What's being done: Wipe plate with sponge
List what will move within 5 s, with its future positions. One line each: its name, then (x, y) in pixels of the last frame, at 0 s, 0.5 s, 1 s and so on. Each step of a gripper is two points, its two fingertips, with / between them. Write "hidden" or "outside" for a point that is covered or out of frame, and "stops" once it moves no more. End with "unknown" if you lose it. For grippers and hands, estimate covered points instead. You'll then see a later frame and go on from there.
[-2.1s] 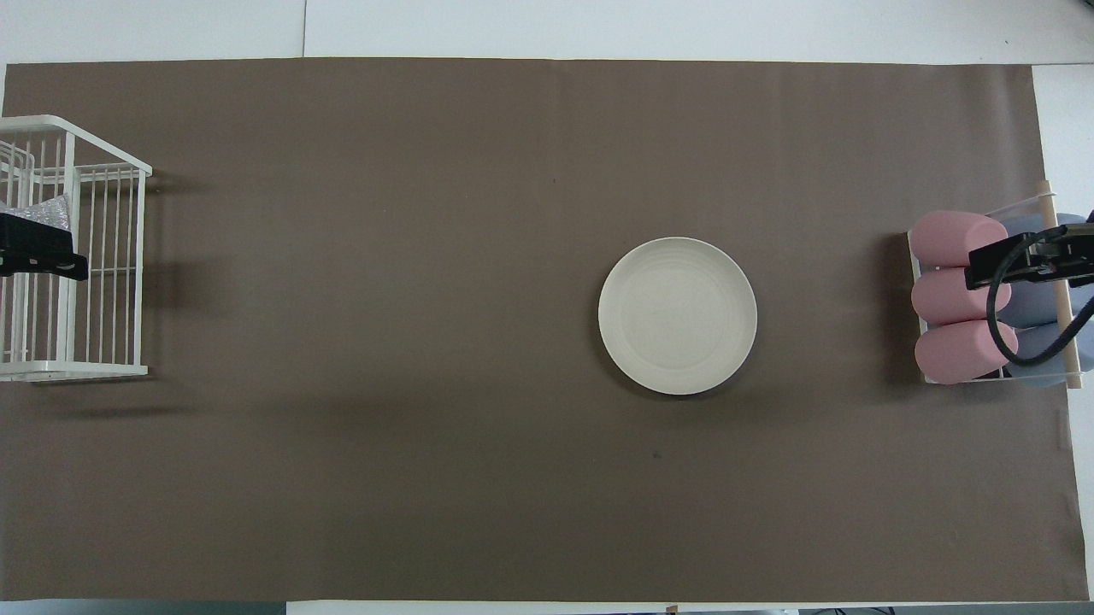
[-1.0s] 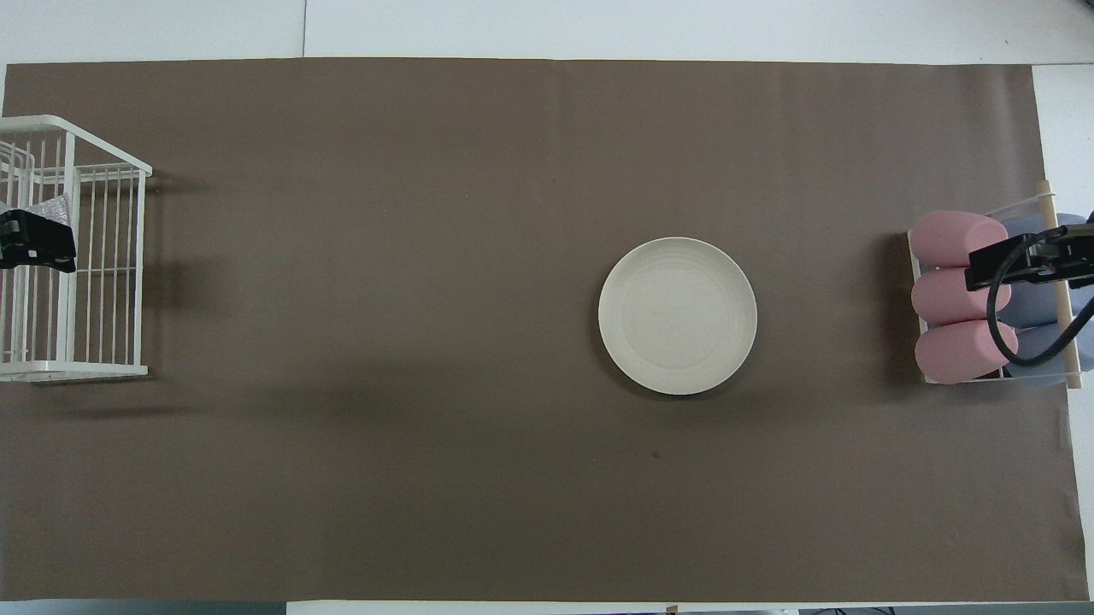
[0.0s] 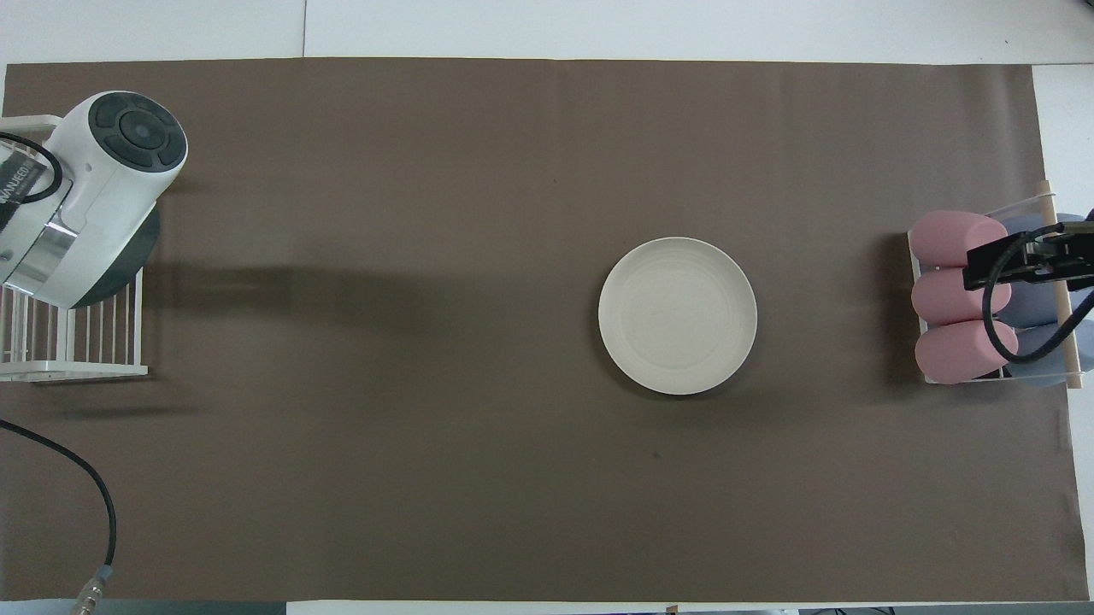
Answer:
silver mesh sponge: hidden hidden hidden hidden (116, 253) (192, 233) (316, 294) (406, 342) (454, 349) (451, 354) (446, 354)
robot's left gripper: (87, 226)/outside (65, 225)/(2, 223) (37, 222)/(33, 222) (30, 208)/(27, 208) (110, 218)/(108, 220) (153, 199)/(151, 201) (294, 280)/(294, 282) (379, 330)/(379, 331) (415, 328)/(415, 330) stops
robot's right gripper: (1069, 277)/(971, 277) (1058, 285)/(958, 280) (1053, 286)/(952, 277) (1041, 298)/(940, 281) (1019, 314)/(922, 275) (895, 375)/(818, 305) (718, 403)/(670, 317) (617, 395)/(592, 302) (528, 444)/(514, 353) (505, 400)/(497, 312) (460, 421)/(458, 339)

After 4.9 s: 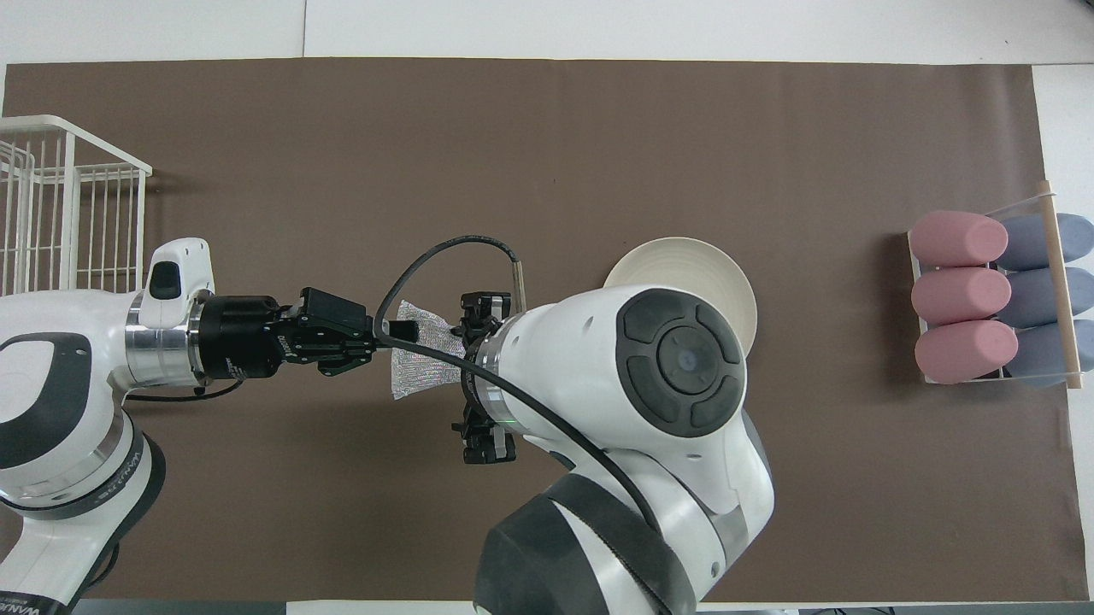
silver mesh sponge: (448, 354) (430, 357) (426, 359) (424, 360) (481, 354) (579, 348) (630, 360) (657, 359) (679, 340) (700, 324) (662, 335)
robot's left gripper: (412, 330)/(412, 331) (411, 331)/(411, 333) (412, 332)/(412, 334) (407, 325)/(409, 340) (389, 310)/(397, 353) (389, 311)/(397, 353) (389, 314)/(386, 352) (374, 321)/(354, 352) (351, 330)/(314, 353) (345, 329)/(305, 353) (344, 328)/(305, 353)
robot's right gripper: (464, 420)/(462, 334) (455, 395)/(453, 357) (454, 370)/(454, 369) (455, 372)/(454, 371) (517, 344)/(517, 343) (624, 326)/(623, 325) (668, 345)/(667, 344) (679, 345)/(678, 344) (697, 323)/(696, 322) (713, 308)/(713, 308) (669, 325)/(669, 324)

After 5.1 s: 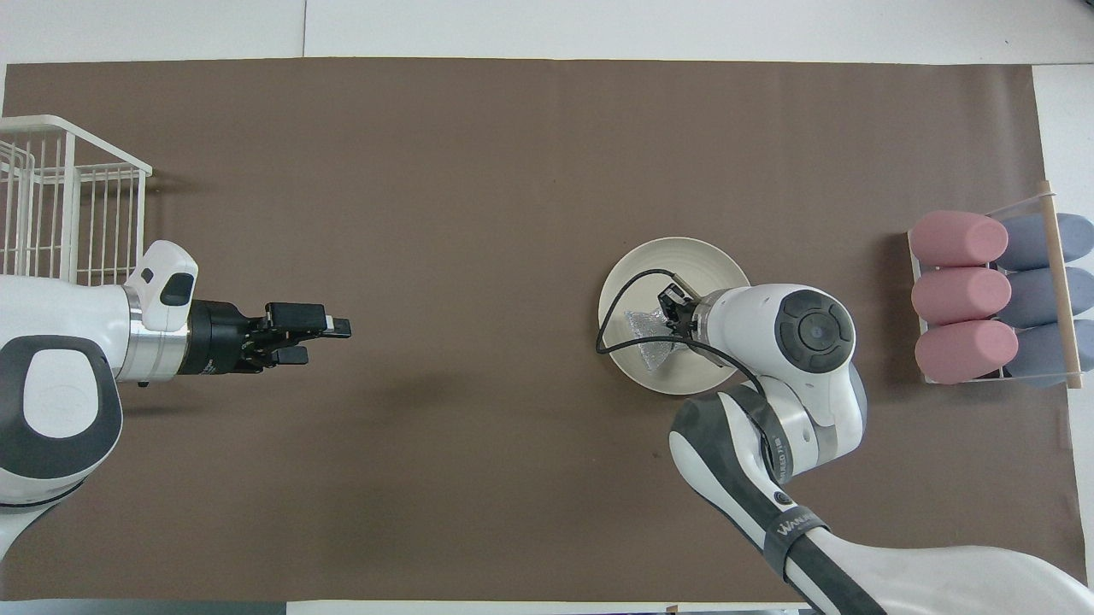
silver mesh sponge: (656, 337) (686, 319) (638, 334) (619, 342) (564, 355) (509, 367) (472, 376) stops
robot's left gripper: (344, 327)/(305, 353) (344, 326)/(305, 352) (342, 321)/(303, 349) (341, 320)/(302, 348) (339, 314)/(301, 343) (350, 278)/(339, 323) (387, 310)/(375, 337) (441, 364)/(417, 373) (446, 366)/(422, 374) (448, 375)/(446, 376) (447, 375)/(446, 376)
robot's right gripper: (674, 322)/(673, 322) (710, 301)/(710, 301) (654, 326)/(653, 326) (643, 329)/(642, 328) (577, 336)/(577, 335) (503, 377)/(502, 376) (503, 374)/(503, 373) stops

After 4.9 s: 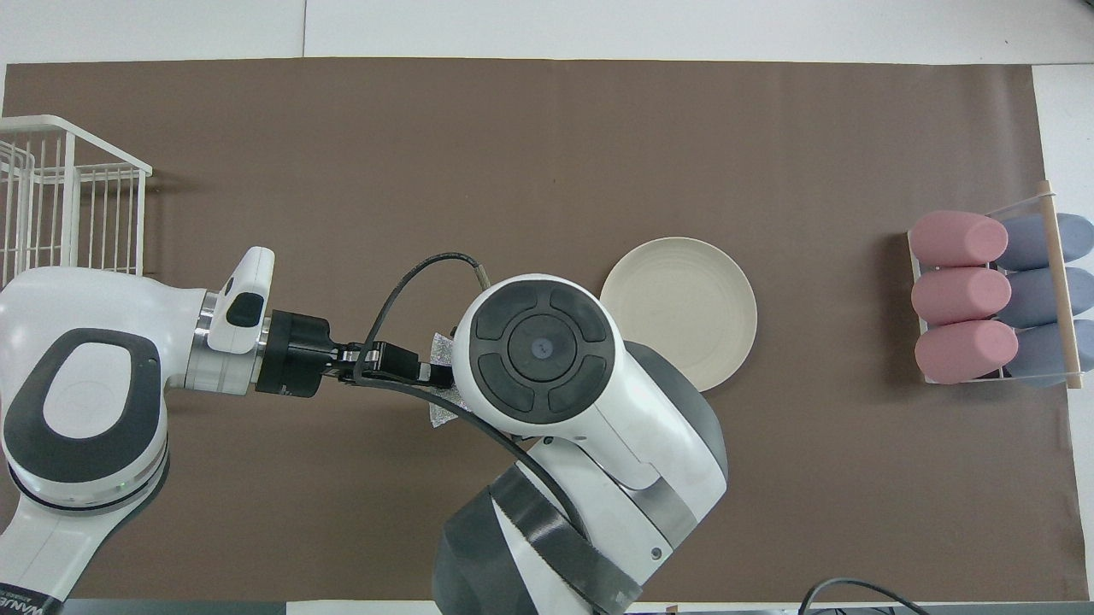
silver mesh sponge: (470, 376) (465, 368) (397, 349) (325, 336) (191, 321) (96, 321) hidden (10, 263) (17, 257) (25, 252) (27, 251)
robot's left gripper: (447, 375)/(446, 376) (437, 362)/(436, 362) (374, 345)/(372, 346) (307, 328)/(305, 329) (178, 307)/(175, 308) (58, 295)/(54, 296) outside (0, 244)/outside (42, 248)/(39, 248) (64, 240)/(26, 239) (99, 241)/(6, 239)
robot's right gripper: (504, 377)/(502, 370) (591, 347)/(547, 290) (832, 261)/(750, 234) (912, 270)/(826, 261) (957, 272)/(872, 275) (973, 272)/(888, 274) (968, 272)/(884, 276) stops

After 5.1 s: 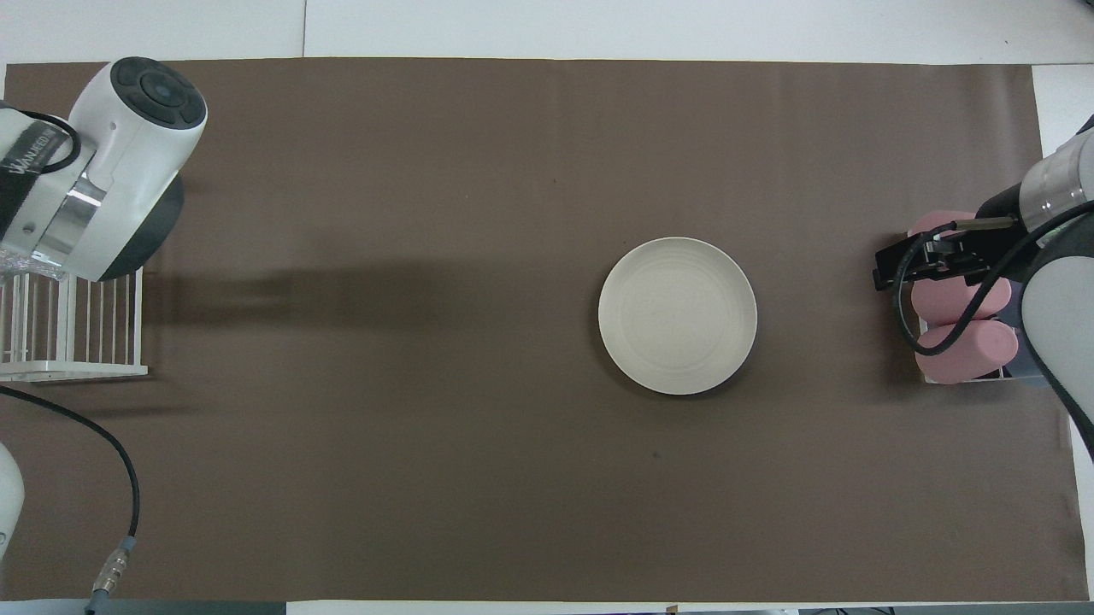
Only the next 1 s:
robot's left gripper: (103, 239)/(9, 242) (93, 229)/outside (62, 255)/outside
robot's right gripper: (965, 273)/(880, 278) (991, 248)/(901, 254) (992, 243)/(902, 250)

